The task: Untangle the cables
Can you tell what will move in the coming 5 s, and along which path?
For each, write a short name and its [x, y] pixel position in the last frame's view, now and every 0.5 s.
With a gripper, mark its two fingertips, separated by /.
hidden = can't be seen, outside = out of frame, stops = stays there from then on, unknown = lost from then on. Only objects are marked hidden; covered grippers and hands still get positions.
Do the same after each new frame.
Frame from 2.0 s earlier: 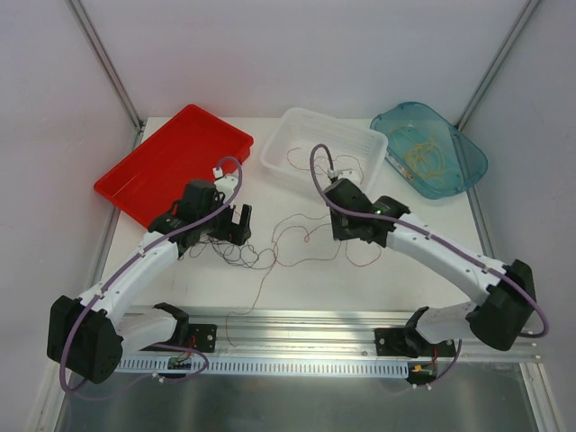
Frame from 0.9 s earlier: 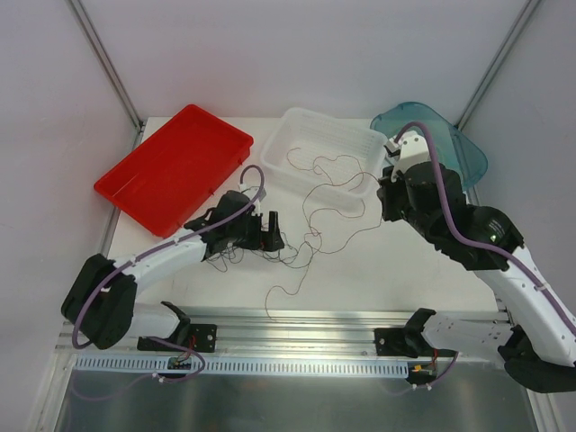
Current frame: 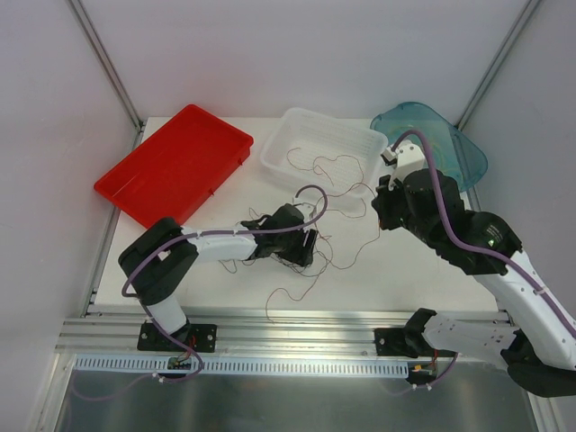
thin red cable: [329, 239] [333, 232] [358, 230] [368, 240] [353, 248] [342, 252] [343, 253] [350, 255] [375, 255] [396, 255] [395, 260]
thin red cable: [275, 238] [270, 236] [212, 225] [205, 230] stops
thin black cable: [294, 258] [281, 245] [215, 235] [212, 238] [213, 240] [217, 240] stops
thin black cable: [241, 254] [241, 258] [182, 255] stops
robot's left gripper: [296, 253]/[312, 260] [281, 244]/[282, 245] [215, 232]/[216, 232] [209, 236]/[210, 235] [212, 232]/[213, 232] [216, 234]/[217, 234] [216, 234]/[217, 234] [216, 236]/[217, 236] [216, 238]/[217, 237] [215, 238]/[216, 237] [213, 235]/[229, 231]
robot's right gripper: [375, 201]/[375, 201] [404, 199]/[404, 199] [469, 188]/[469, 188] [497, 185]/[497, 185] [406, 221]/[424, 218] [330, 229]/[345, 221] [314, 251]/[323, 245] [331, 245]/[331, 245] [381, 209]/[381, 209] [399, 225]/[399, 225] [384, 251]/[399, 253]

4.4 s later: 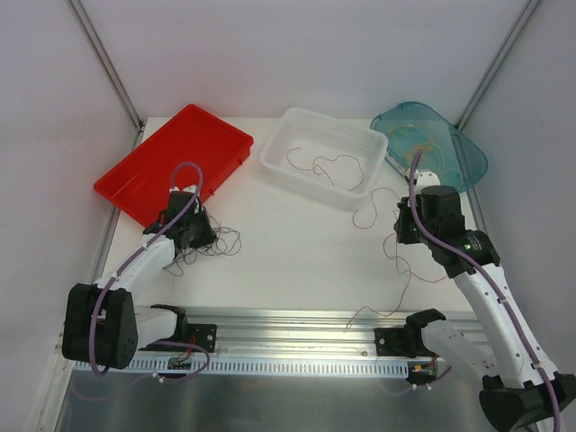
thin red cable: [396, 255] [395, 259] [394, 264] [393, 266] [393, 266] [393, 266] [393, 265] [393, 265] [382, 253] [366, 238] [359, 221]
robot's left gripper: [215, 238]/[216, 237] [214, 237]/[226, 233] [207, 222]/[231, 224] [207, 225]/[232, 228] [209, 226]/[233, 229] stops
robot's right gripper: [396, 226]/[396, 226] [388, 247]/[394, 248] [381, 256]/[412, 264] [378, 256]/[407, 268] [371, 263]/[397, 271] [385, 267]/[394, 269] [381, 259]/[412, 262] [382, 263]/[399, 266] [384, 264]/[384, 264] [397, 162]/[397, 162] [354, 130]/[354, 130]

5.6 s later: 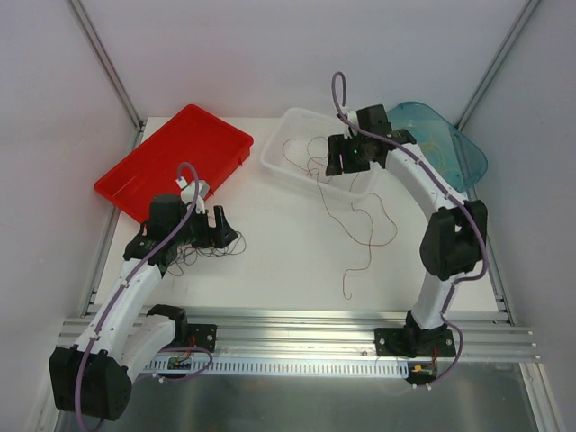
thin red cable: [356, 209] [354, 209] [353, 209] [350, 199] [345, 172] [333, 130] [324, 137] [319, 158] stops
thin red cable: [203, 231] [203, 231] [203, 231] [203, 231] [203, 231] [203, 231] [203, 231] [203, 231] [203, 231] [203, 231] [264, 243]
thin black cable: [218, 245] [218, 245] [218, 245] [218, 245] [218, 245] [218, 245] [218, 245] [218, 245] [218, 245] [218, 245] [265, 251]
thin black cable: [182, 257] [182, 257] [182, 257] [182, 257] [182, 257] [182, 257] [182, 257] [182, 257] [182, 257] [182, 257] [210, 254]
robot's left gripper: [213, 231]/[236, 233] [213, 231]/[236, 234] [213, 231]/[237, 234] [211, 230]/[237, 233] [210, 229]/[237, 232] [209, 229]/[236, 232] [209, 230]/[236, 232] [209, 230]/[236, 233] [207, 231]/[235, 232] [208, 241]/[232, 235] [300, 261]/[316, 269]
robot's right gripper: [328, 173]/[345, 171] [360, 220]/[384, 223] [360, 264]/[372, 272] [378, 231]/[378, 231] [388, 124]/[388, 124] [378, 42]/[378, 42] [343, 111]/[343, 111] [340, 153]/[349, 151] [355, 141]/[387, 135] [372, 213]/[405, 207] [372, 236]/[403, 229]

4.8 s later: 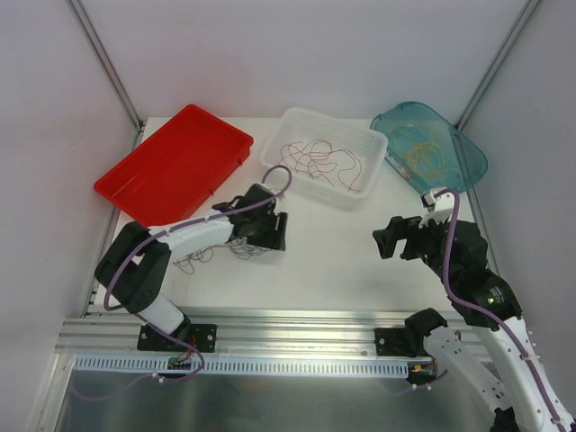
thin red cable: [250, 238] [293, 253] [311, 258] [312, 254] [316, 234] [339, 196] [356, 163] [358, 158] [358, 153] [371, 135] [381, 121]
thin black cable: [248, 246] [302, 262] [324, 268] [324, 265] [322, 251] [332, 244] [338, 240] [340, 251] [336, 263] [309, 261] [280, 255]
thin black cable: [194, 257] [240, 248] [259, 245] [259, 245] [259, 245] [259, 246] [260, 249] [261, 251] [261, 251] [252, 251] [241, 250]
robot's left gripper: [268, 245]/[284, 248] [288, 266]/[315, 278] [276, 262]/[304, 263] [285, 264]/[309, 265] [289, 267]/[299, 267] [283, 267]/[289, 267] [279, 255]/[289, 254] [285, 240]/[310, 243] [334, 235]/[354, 248] [288, 248]/[297, 248] [259, 244]/[274, 242]
robot's right gripper: [375, 232]/[407, 225] [364, 239]/[394, 233] [332, 241]/[348, 238] [313, 243]/[319, 241] [327, 226]/[327, 226] [368, 170]/[368, 170] [394, 133]/[394, 133] [409, 102]/[409, 102] [382, 117]/[382, 117] [427, 104]/[427, 104] [418, 99]/[418, 99]

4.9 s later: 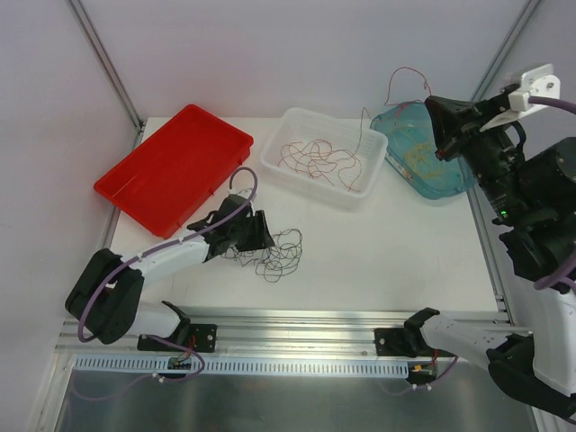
thin red cable: [385, 117] [361, 142] [346, 150] [332, 163] stops
thin black cable: [280, 255] [280, 255] [280, 255] [280, 255] [280, 255] [280, 256] [314, 251] [355, 252] [364, 253] stops
thin black cable: [241, 250] [241, 250] [241, 249] [241, 243] [241, 243] [241, 243] [241, 243] [239, 246] [239, 247] [292, 240] [279, 238]
robot's left gripper: [261, 244]/[273, 243] [239, 225]/[268, 223] [225, 237]/[254, 235] [222, 257]/[250, 255] [223, 258]/[252, 254] [219, 263]/[248, 256] [216, 266]/[246, 259] [230, 247]/[255, 242] [255, 247]/[268, 247] [303, 216]/[304, 217] [306, 208]/[307, 208]
robot's right gripper: [429, 96]/[429, 96] [377, 100]/[377, 100] [347, 118]/[347, 118] [332, 170]/[347, 169] [307, 205]/[330, 198] [281, 260]/[301, 251] [330, 252]/[330, 252] [356, 246]/[376, 243] [356, 241]/[383, 238] [340, 246]/[363, 245] [320, 239]/[341, 239]

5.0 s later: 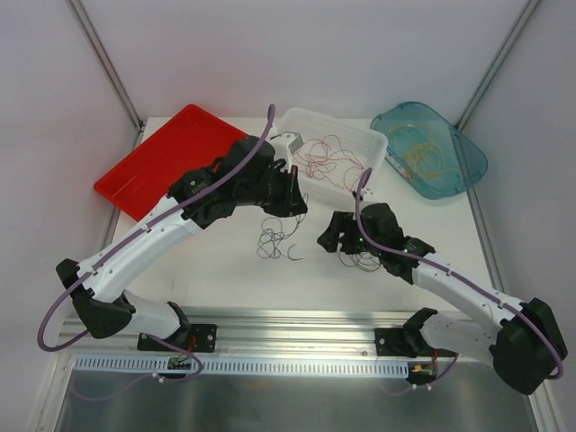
thin black cable: [278, 238] [285, 235] [288, 238] [286, 247] [284, 251] [296, 248] [309, 236] [313, 230] [306, 228] [283, 236] [267, 245]
robot's left gripper: [306, 208]/[307, 209] [306, 208]/[307, 208] [309, 207]/[310, 207] [309, 207]/[310, 207] [312, 209]/[313, 209] [301, 203]/[302, 203] [274, 190]/[275, 190] [220, 193]/[221, 193] [215, 224]/[216, 223] [224, 242]/[225, 242] [227, 249]/[228, 249]
robot's right gripper: [319, 240]/[339, 239] [302, 241]/[319, 239] [297, 246]/[313, 245] [289, 243]/[303, 241] [282, 247]/[293, 245] [293, 251]/[298, 250] [323, 254]/[323, 254] [370, 243]/[370, 243] [391, 218]/[391, 218] [385, 240]/[385, 240] [350, 242]/[365, 239]

